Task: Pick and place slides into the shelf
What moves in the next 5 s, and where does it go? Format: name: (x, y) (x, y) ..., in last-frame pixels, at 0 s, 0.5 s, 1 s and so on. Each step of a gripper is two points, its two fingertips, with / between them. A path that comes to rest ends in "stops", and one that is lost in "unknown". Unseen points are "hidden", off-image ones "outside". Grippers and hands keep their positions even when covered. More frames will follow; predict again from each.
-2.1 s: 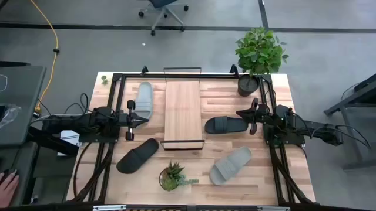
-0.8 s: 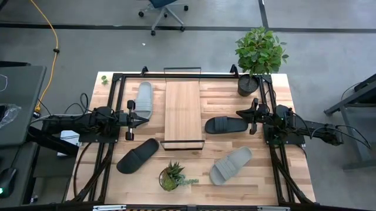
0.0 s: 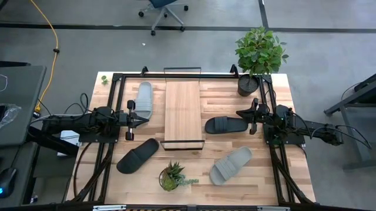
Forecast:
robot's left gripper: (149, 121)/(149, 121) (149, 120)/(149, 121) (149, 118)/(149, 118) (149, 119)/(149, 119) (147, 110)/(147, 110) stops
robot's right gripper: (236, 112)/(236, 112) (236, 112)/(236, 112) (236, 112)/(236, 112) (236, 112)/(236, 112) (237, 109)/(237, 109) (241, 100)/(241, 100) (231, 107)/(231, 107) (224, 119)/(227, 120) (224, 122)/(229, 123) (222, 123)/(227, 124) (221, 121)/(225, 122)

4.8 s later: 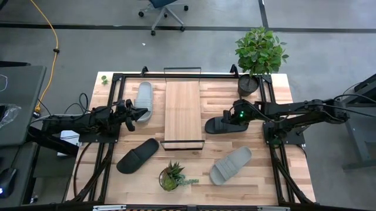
black slide sandal: (226, 125) (226, 125) (223, 125) (221, 124) (220, 125) (220, 125) (219, 125) (223, 123) (227, 121) (228, 114) (232, 101)
robot's right gripper: (221, 121)/(226, 122) (222, 121)/(224, 122) (217, 123)/(220, 124) (216, 123)/(217, 123) (215, 125)/(218, 126) (213, 123)/(216, 124) (213, 125)/(215, 125) (214, 124)/(214, 124) (222, 121)/(222, 121) (226, 112)/(226, 112) (230, 98)/(230, 98)

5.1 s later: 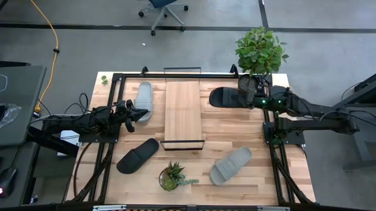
black slide sandal: (233, 98) (232, 93) (221, 92) (210, 89) (200, 84) (193, 79) (191, 78) (189, 80) (187, 81) stops
robot's right gripper: (232, 96)/(232, 96) (233, 89)/(233, 89) (220, 87)/(220, 87) (206, 88)/(206, 88) (197, 81)/(197, 81) (189, 77)/(189, 77) (188, 75)/(188, 75) (183, 78)/(183, 78) stops

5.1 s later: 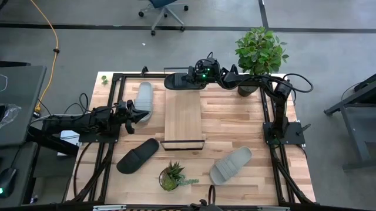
robot's right gripper: (182, 78)/(182, 78) (181, 77)/(182, 78) (182, 78)/(183, 79) (176, 76)/(178, 77) (177, 78)/(179, 79) (178, 79)/(180, 81) (177, 79)/(180, 80) (177, 82)/(180, 83) (178, 83)/(181, 84) (179, 83)/(182, 83) (183, 91)/(183, 91)

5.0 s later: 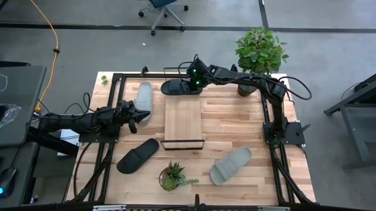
robot's right gripper: (183, 91)/(183, 91) (187, 95)/(187, 95) (189, 98)/(189, 98) (192, 94)/(192, 94) (187, 94)/(187, 94) (180, 90)/(180, 90) (179, 87)/(179, 87) (178, 92)/(178, 92) (177, 91)/(177, 91) (170, 87)/(170, 87) (175, 94)/(175, 94)

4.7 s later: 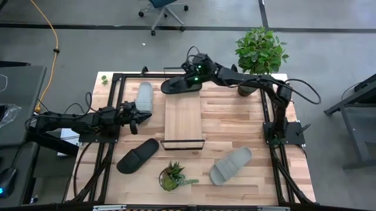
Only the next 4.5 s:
robot's left gripper: (152, 115)/(152, 115) (147, 112)/(147, 112) (130, 115)/(130, 115) (135, 128)/(135, 128) (134, 133)/(134, 134) (133, 149)/(133, 150) (133, 153)/(133, 153) (135, 151)/(133, 153) (137, 151)/(133, 157) (139, 156)/(133, 161)
robot's right gripper: (170, 86)/(170, 86) (176, 100)/(176, 100) (185, 115)/(185, 115) (188, 122)/(188, 122) (191, 123)/(191, 123) (190, 122)/(190, 122) (190, 123)/(190, 123) (189, 125)/(189, 125) stops

